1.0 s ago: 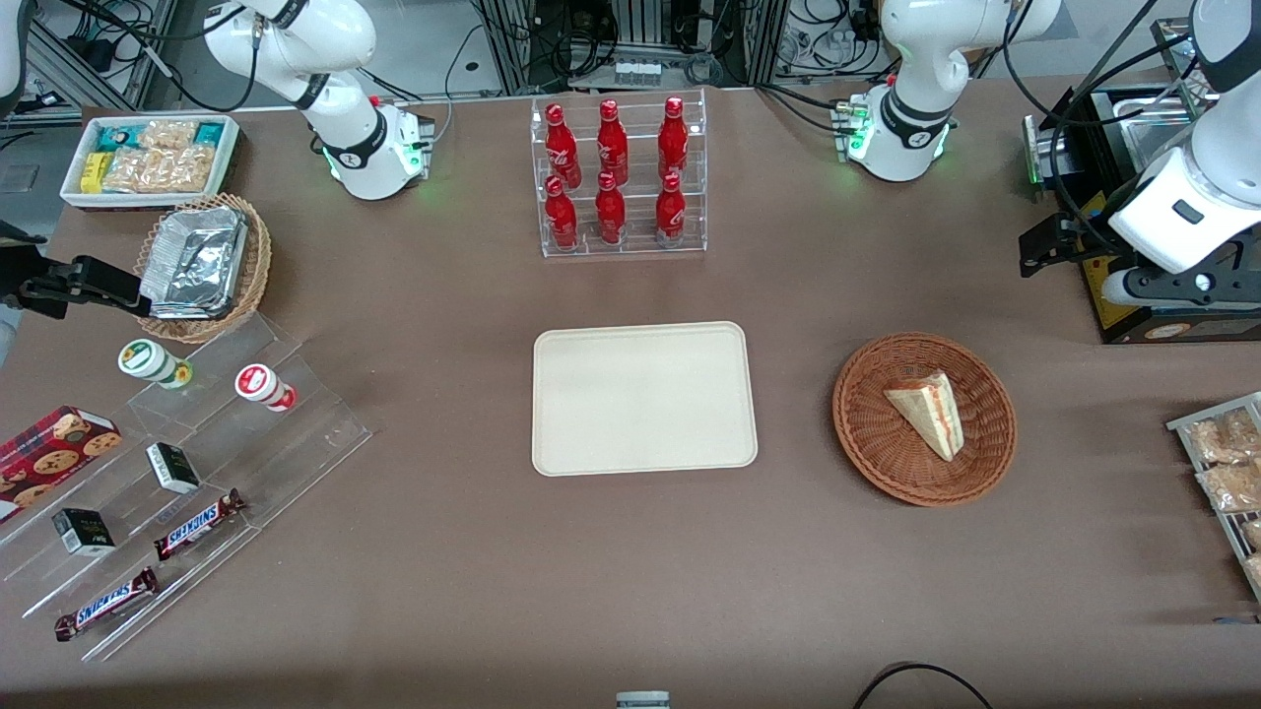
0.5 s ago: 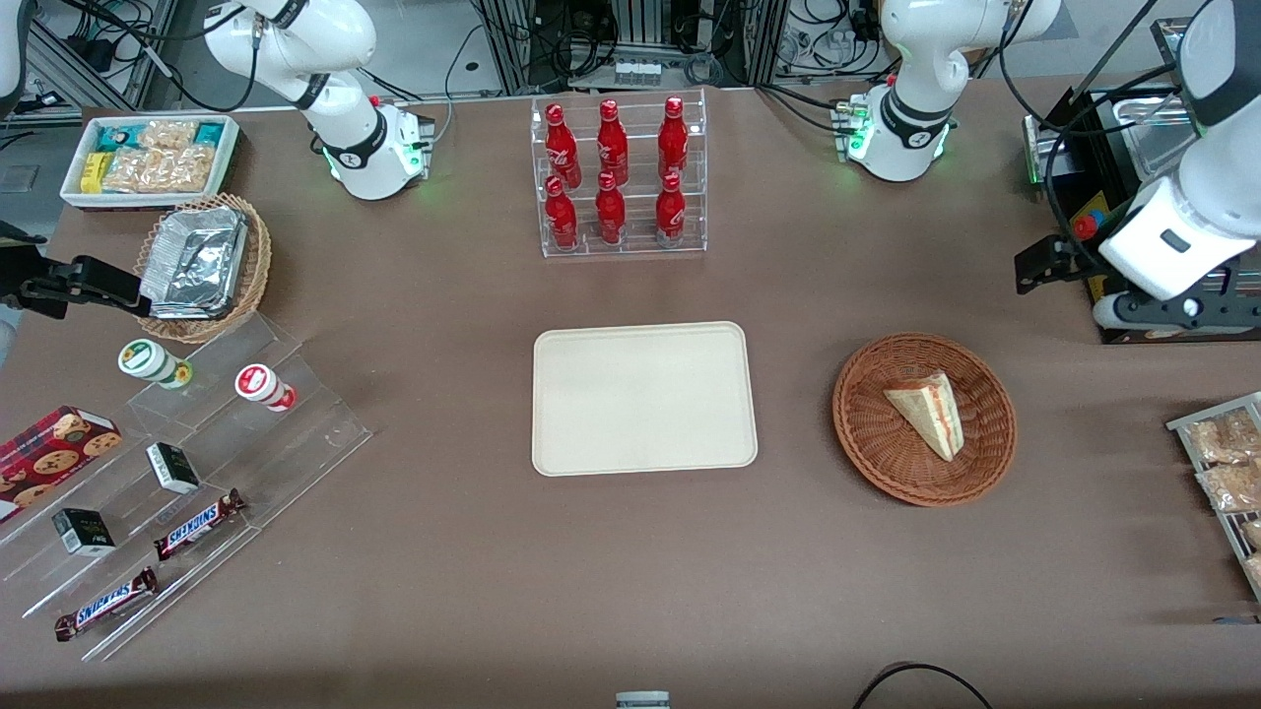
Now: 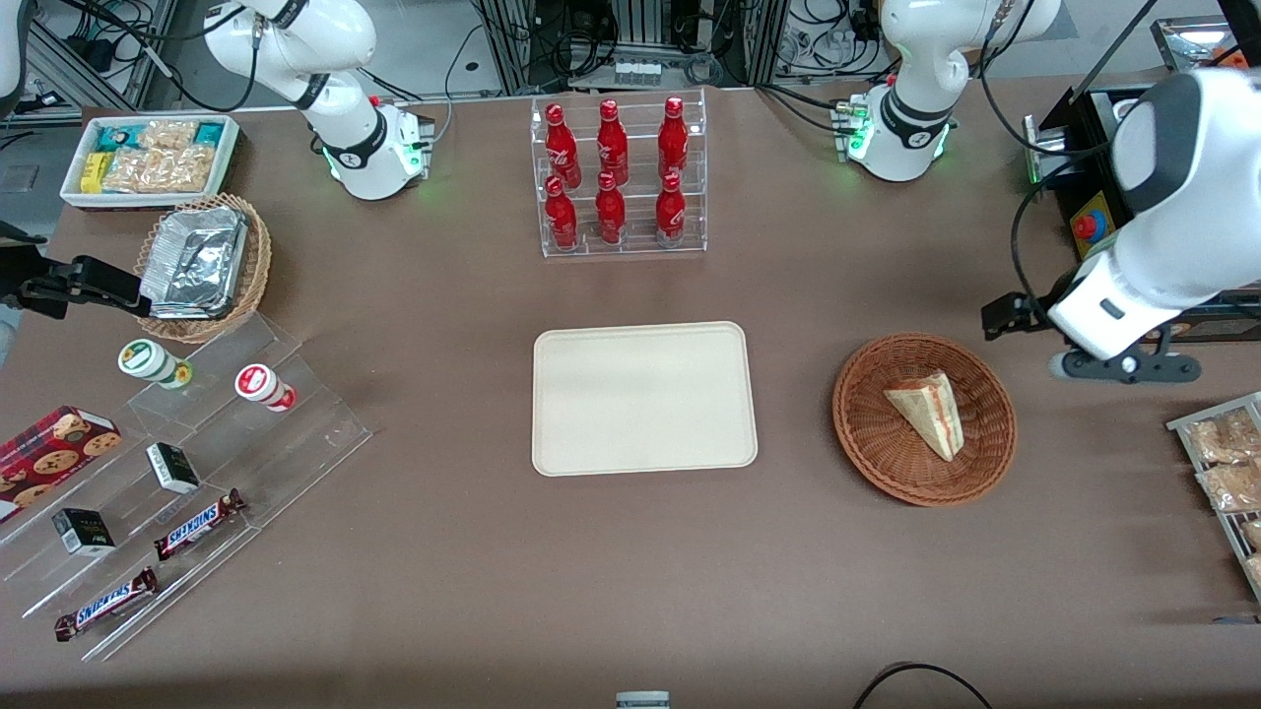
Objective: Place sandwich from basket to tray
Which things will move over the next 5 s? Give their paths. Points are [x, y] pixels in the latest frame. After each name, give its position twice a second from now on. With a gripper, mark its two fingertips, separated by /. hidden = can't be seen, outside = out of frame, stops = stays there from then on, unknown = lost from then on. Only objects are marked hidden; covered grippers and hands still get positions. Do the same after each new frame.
triangular sandwich: [930, 412] [930, 412] [930, 412] [930, 412] [930, 412] [930, 412] [930, 412] [911, 411] [873, 410] [826, 409] [753, 404]
gripper: [989, 334]/[1061, 337] [945, 379]/[1006, 376] [935, 403]/[980, 375] [935, 412]/[965, 371] [925, 407]/[955, 367] [911, 408]/[942, 369] [910, 406]/[934, 376] [918, 394]/[928, 383] [904, 380]/[912, 375] [808, 372]/[816, 369] [713, 373]/[722, 371]

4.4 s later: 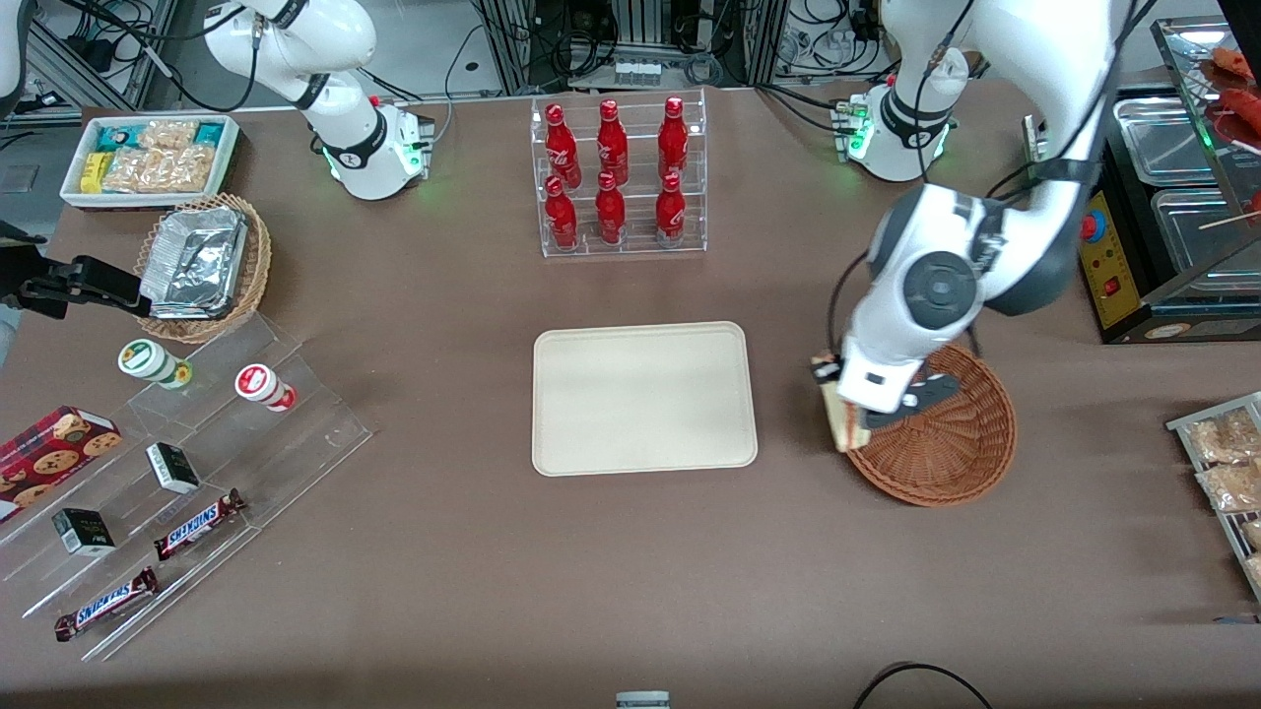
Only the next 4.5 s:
triangular sandwich: [845, 410] [773, 406] [700, 401] [639, 398] stops
gripper: [839, 373]/[848, 369] [735, 372]/[743, 370] [657, 366]/[665, 363] [631, 370]/[639, 367] [632, 373]/[640, 369] [625, 382]/[648, 372] [607, 383]/[659, 362] [662, 375]/[719, 354] [808, 389]/[874, 372] [900, 372]/[970, 360]

